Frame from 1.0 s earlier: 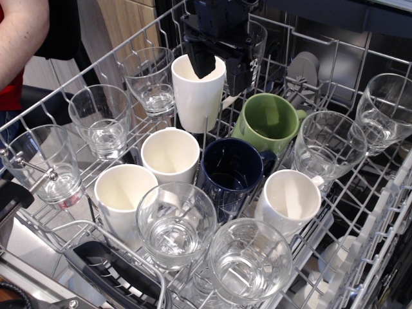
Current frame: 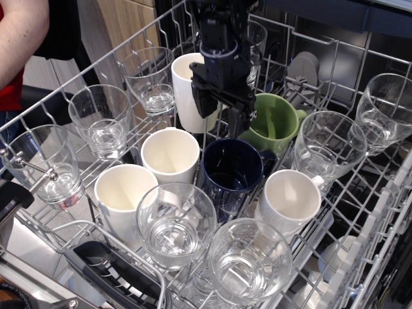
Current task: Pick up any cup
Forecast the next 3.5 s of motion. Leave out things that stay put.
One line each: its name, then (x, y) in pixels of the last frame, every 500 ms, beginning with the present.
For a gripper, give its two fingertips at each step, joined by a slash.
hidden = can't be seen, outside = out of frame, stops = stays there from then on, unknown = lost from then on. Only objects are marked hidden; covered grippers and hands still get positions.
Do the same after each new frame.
dark blue mug: (231, 178) (231, 178) (231, 179) (232, 180) (232, 181) (243, 166) (253, 151) (261, 140)
black robot gripper: (205, 117)/(234, 136) (207, 135)/(235, 154) (210, 149)/(233, 165) (212, 154)/(229, 165) (214, 158)/(224, 165) (220, 141)/(229, 148) (225, 124)/(235, 130) (230, 111)/(239, 117)

